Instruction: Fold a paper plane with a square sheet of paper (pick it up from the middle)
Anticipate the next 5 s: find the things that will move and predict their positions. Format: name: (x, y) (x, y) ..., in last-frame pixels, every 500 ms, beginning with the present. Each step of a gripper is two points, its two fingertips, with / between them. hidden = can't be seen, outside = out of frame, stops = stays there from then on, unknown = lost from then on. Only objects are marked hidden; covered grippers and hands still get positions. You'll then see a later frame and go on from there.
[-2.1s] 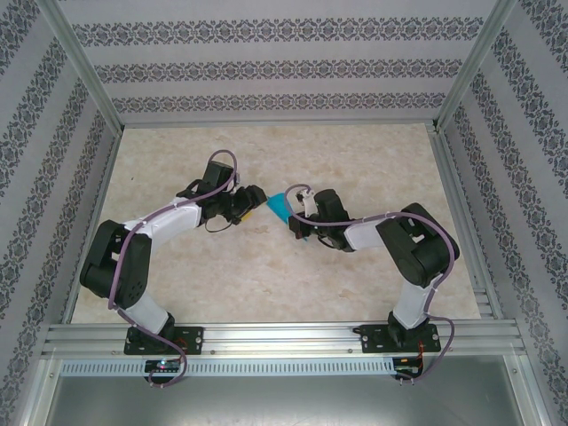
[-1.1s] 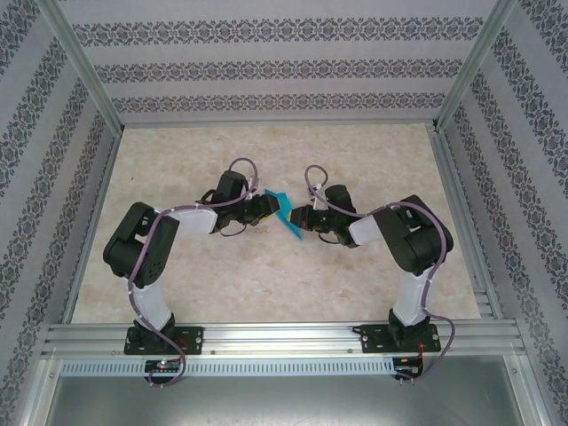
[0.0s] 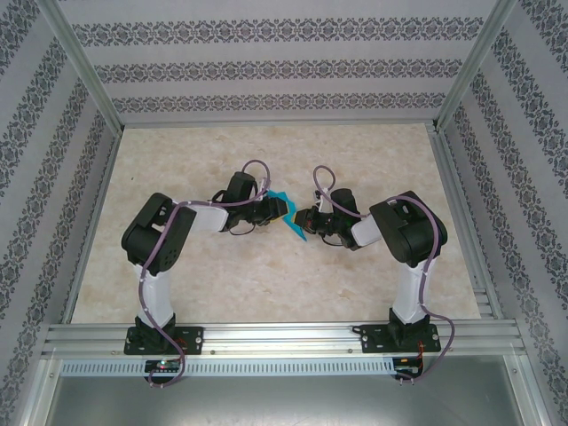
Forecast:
robot's right gripper: (292, 220)/(292, 220) (291, 220)/(291, 220) (291, 220)/(291, 221) (290, 220)/(291, 221) (291, 222)/(293, 223) (292, 224)/(295, 225) (296, 227)/(297, 227) (296, 227)/(297, 228) (296, 227)/(297, 228) (295, 227)/(298, 229) (300, 234)/(300, 234)

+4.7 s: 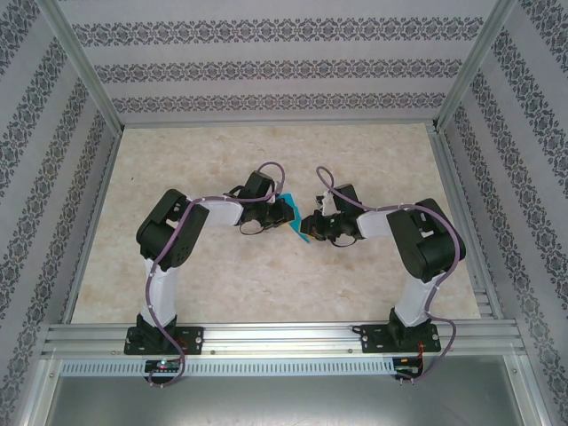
robot's right gripper: (298, 231)/(300, 232) (300, 234)/(300, 235) (300, 234)/(300, 235) (300, 234)/(302, 235) (303, 236)/(304, 237) (297, 235)/(298, 235) (300, 240)/(301, 240) (302, 241)/(303, 241) (299, 237)/(300, 237) (301, 239)/(302, 239) (312, 251)/(313, 251)

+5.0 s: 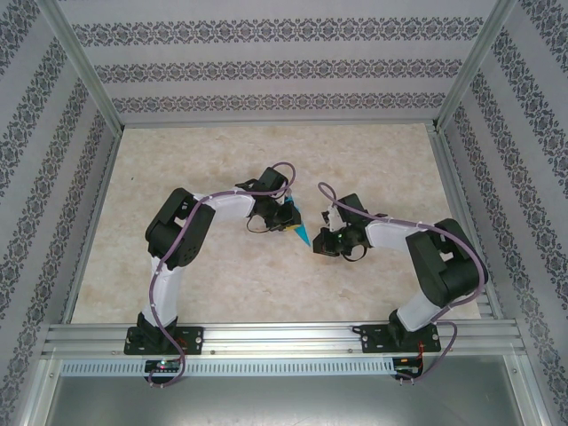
robot's left gripper: (294, 227)/(298, 225) (295, 227)/(298, 225) (297, 223)/(302, 222) (296, 223)/(298, 223) (286, 216)/(288, 216) (271, 205)/(274, 204) (262, 198)/(265, 197) (293, 211)/(296, 211) (288, 213)/(290, 212) (263, 197)/(265, 196) (248, 186)/(257, 183)
robot's right gripper: (312, 251)/(313, 251) (300, 234)/(301, 235) (299, 239)/(300, 240) (299, 240)/(300, 240) (300, 240)/(300, 241) (300, 241)/(300, 241) (299, 241)/(300, 241) (299, 241)/(300, 241) (300, 241)/(300, 241) (299, 240)/(300, 240) (296, 206)/(309, 211)

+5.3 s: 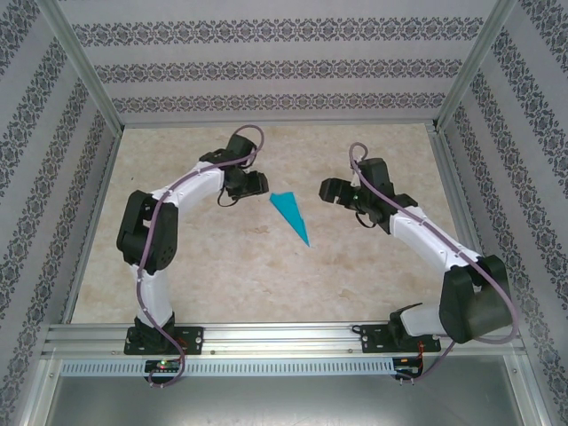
blue folded paper plane: (289, 213) (289, 213) (295, 211) (301, 209) (306, 207) (302, 220) stops
robot's left gripper: (247, 194)/(262, 190) (286, 207)/(304, 208) (283, 214)/(289, 214) (286, 207)/(286, 207) (296, 203)/(296, 203) (294, 218)/(294, 218) stops
robot's right gripper: (322, 189)/(345, 196) (341, 199)/(365, 208) (342, 200)/(364, 210) (342, 199)/(363, 210) (337, 202)/(353, 212) (305, 214)/(316, 219) (300, 218)/(310, 220) (301, 223)/(311, 225) (302, 225)/(309, 226) (298, 231)/(307, 232) (296, 232)/(307, 234)

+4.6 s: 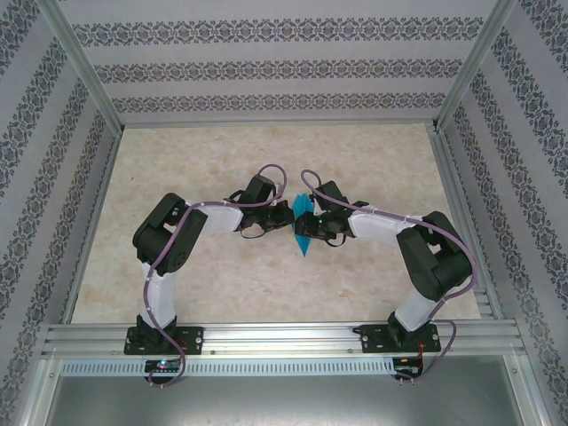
blue folded paper plane: (304, 221) (304, 221) (305, 222) (305, 222) (307, 222) (308, 223) (307, 218) (299, 193) stops
robot's left gripper: (293, 220)/(294, 220) (296, 219)/(296, 219) (295, 219)/(296, 219) (291, 220)/(295, 219) (257, 213)/(272, 208) (249, 217)/(272, 210) (242, 216)/(270, 208) (222, 214)/(250, 204) (220, 216)/(248, 206) (218, 214)/(247, 204) (182, 186)/(213, 175)
robot's right gripper: (297, 231)/(307, 233) (298, 232)/(307, 234) (304, 232)/(308, 232) (307, 231)/(308, 231) (314, 229)/(316, 229) (313, 233)/(317, 233) (312, 232)/(314, 232) (300, 200)/(302, 200) (302, 202)/(305, 202) (299, 197)/(309, 197) (339, 150)/(370, 159)

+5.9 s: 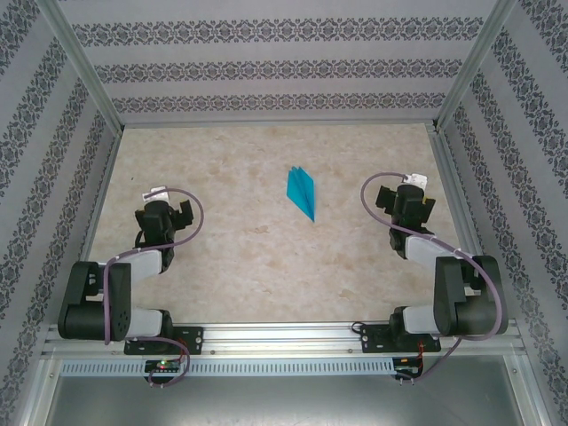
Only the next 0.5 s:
robot's left gripper: (150, 209)/(181, 203) (163, 196)/(194, 195)

